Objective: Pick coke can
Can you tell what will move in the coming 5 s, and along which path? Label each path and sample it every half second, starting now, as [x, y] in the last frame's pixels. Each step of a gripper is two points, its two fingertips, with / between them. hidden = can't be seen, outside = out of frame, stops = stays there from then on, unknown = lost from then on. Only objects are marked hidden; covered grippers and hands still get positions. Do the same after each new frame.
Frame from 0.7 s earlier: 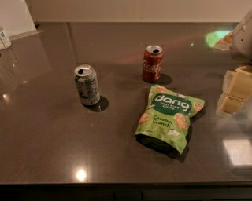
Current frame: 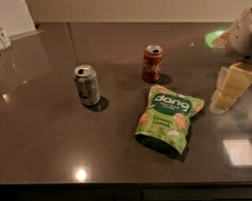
red coke can: [152, 64] [152, 64] [152, 64] [152, 64] [152, 64] [152, 64] [152, 64] [152, 64] [152, 64] [152, 60] [156, 51]
robot gripper: [215, 110]/[213, 44] [197, 98]/[202, 42] [179, 85]/[192, 40] [168, 78]/[183, 38] [158, 71]/[175, 35] [153, 70]/[168, 38] [149, 73]/[163, 42] [146, 74]/[158, 46] [146, 70]/[154, 50] [148, 62]/[153, 50] [152, 53]/[157, 41]

